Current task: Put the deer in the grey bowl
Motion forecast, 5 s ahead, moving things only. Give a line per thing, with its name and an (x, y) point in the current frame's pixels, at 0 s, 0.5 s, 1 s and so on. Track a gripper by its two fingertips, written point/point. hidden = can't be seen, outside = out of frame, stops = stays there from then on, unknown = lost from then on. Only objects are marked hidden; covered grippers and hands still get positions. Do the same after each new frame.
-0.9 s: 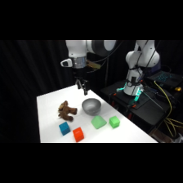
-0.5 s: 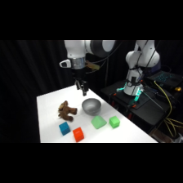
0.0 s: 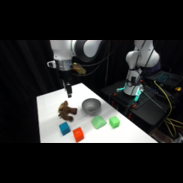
brown plush deer: (67, 111) (67, 111) (67, 111) (67, 111) (67, 111) (67, 112) (66, 110) (65, 109) (65, 106) (73, 101) (81, 95)
black robot gripper: (70, 97)/(66, 90) (65, 98)/(61, 92) (65, 100)/(59, 94) (68, 106)/(62, 102) (68, 109)/(62, 104) (70, 114)/(65, 109) (68, 112)/(64, 108) (66, 108)/(63, 105) (65, 104)/(63, 102) (72, 99)/(70, 97) (80, 93)/(78, 91)

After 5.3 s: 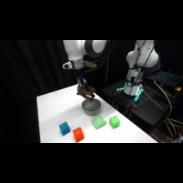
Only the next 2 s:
brown plush deer: (85, 92) (88, 96) (91, 101) (92, 103) (91, 104)
black robot gripper: (85, 90)/(82, 88) (88, 94)/(86, 92) (92, 99)/(89, 97) (91, 95)/(87, 92) (87, 87)/(81, 82)

